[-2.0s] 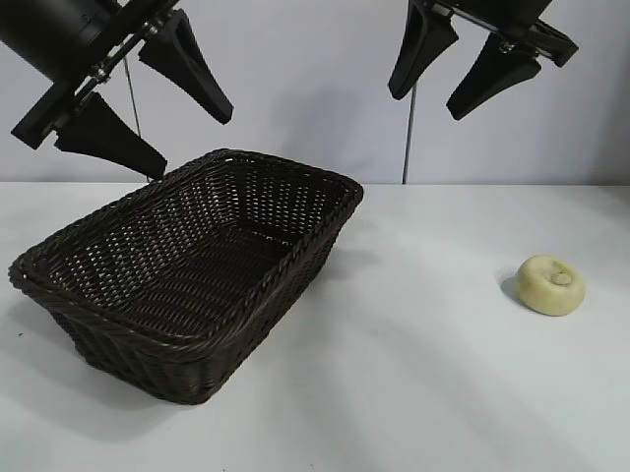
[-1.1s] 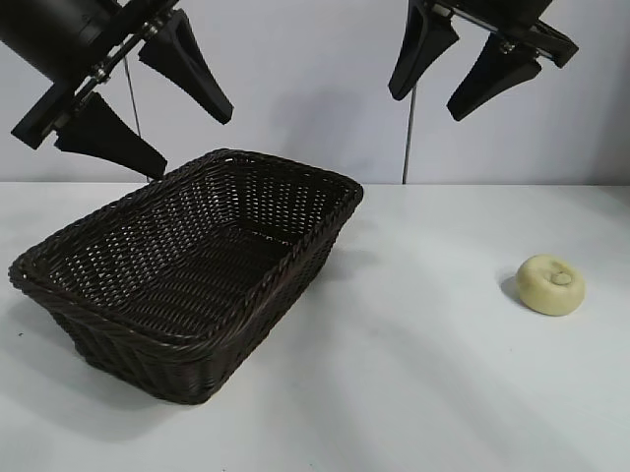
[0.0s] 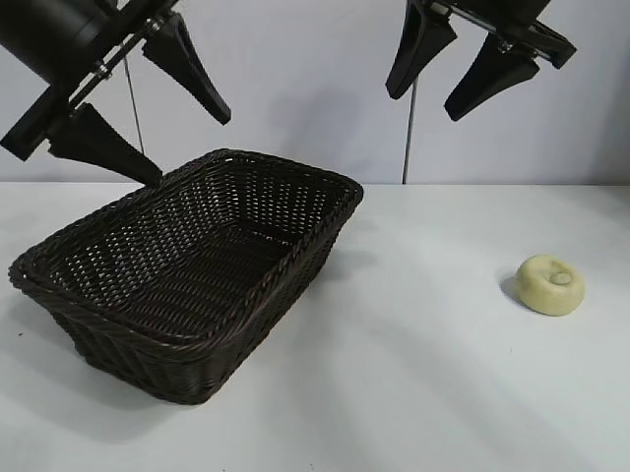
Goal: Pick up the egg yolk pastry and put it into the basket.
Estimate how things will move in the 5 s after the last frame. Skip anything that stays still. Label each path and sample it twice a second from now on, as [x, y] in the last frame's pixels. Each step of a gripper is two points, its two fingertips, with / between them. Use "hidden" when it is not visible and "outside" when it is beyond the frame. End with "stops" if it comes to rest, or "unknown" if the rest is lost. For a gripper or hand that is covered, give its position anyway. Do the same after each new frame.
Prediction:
dark wicker basket: [187, 272] [187, 272] [187, 272] [187, 272] [187, 272] [187, 272] [217, 275] [223, 275] [233, 247] [254, 229] [271, 246]
left gripper: [157, 182]/[226, 120] [90, 226]/[162, 158] [12, 273]/[86, 199] [21, 326]/[102, 240] [46, 340]/[120, 263] [83, 357]/[137, 300] [106, 346]/[120, 315] [106, 336]/[120, 305] [92, 300]/[107, 278] [96, 258]/[115, 246] [113, 243]/[137, 236]

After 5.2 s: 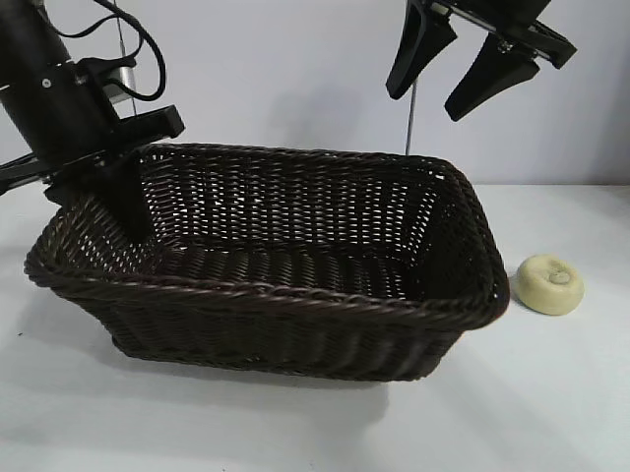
dark wicker basket: [274, 262] [298, 283] [296, 299] stops
left gripper: [118, 244]/[144, 240] [143, 267]/[169, 264] [146, 285]/[172, 283] [136, 282]/[177, 279] [95, 254]/[191, 244] [71, 163]/[166, 140] [58, 98]/[152, 60] [84, 111]/[175, 62] [110, 125]/[198, 64] [127, 151]/[212, 86] [129, 175]/[215, 115]

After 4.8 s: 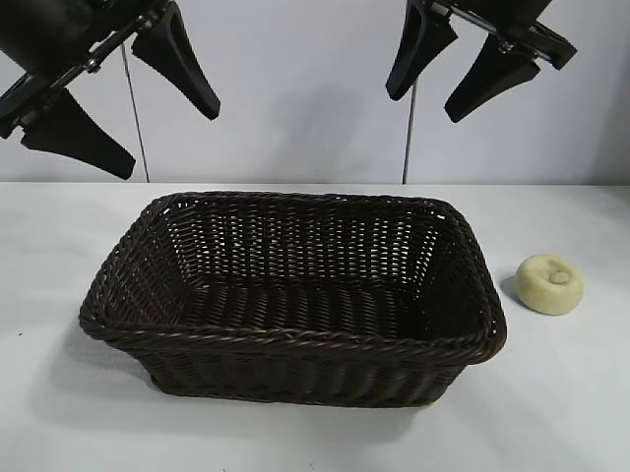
pale yellow egg yolk pastry: [549, 285] [549, 285] [549, 285] [549, 285] [549, 285] [549, 285] [557, 283] [556, 275] [527, 194] [534, 131] [431, 137]
right gripper: [392, 96]/[452, 118] [400, 100]/[460, 118] [408, 103]/[468, 118] [509, 112]/[572, 128] [539, 149]/[602, 163] [521, 239]/[582, 253] [523, 274]/[582, 285] [538, 271]/[574, 267] [521, 191]/[543, 184] [527, 127]/[553, 121] [424, 134]/[449, 125]

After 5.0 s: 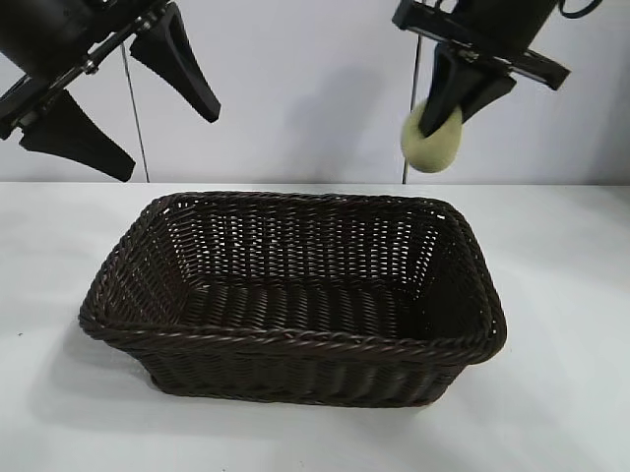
pale yellow egg yolk pastry: [431, 137] [401, 169] [371, 201] [345, 239] [329, 320] [328, 320] stops
right gripper: [424, 134]/[449, 125] [395, 167]/[420, 155] [366, 200]/[391, 186] [339, 226]/[371, 213] [313, 209]/[388, 218] [335, 139]/[406, 154] [411, 109]/[479, 128] [441, 95]/[510, 116] [441, 91]/[511, 115] [441, 87]/[512, 114] [432, 105]/[503, 131]

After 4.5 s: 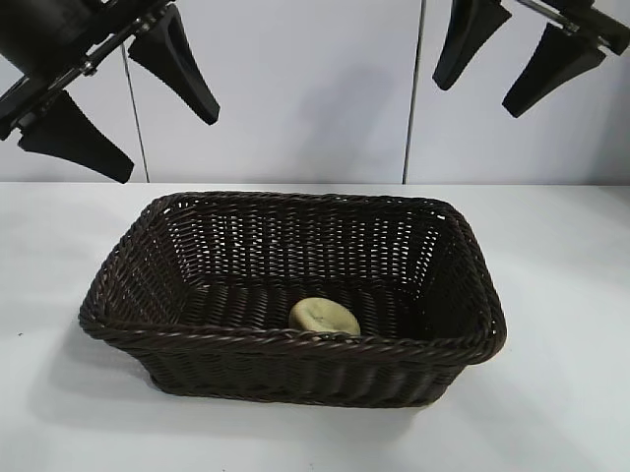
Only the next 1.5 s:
right gripper: [441, 87]/[512, 113] [432, 104]/[503, 131] [424, 122]/[495, 148] [415, 140]/[487, 165]

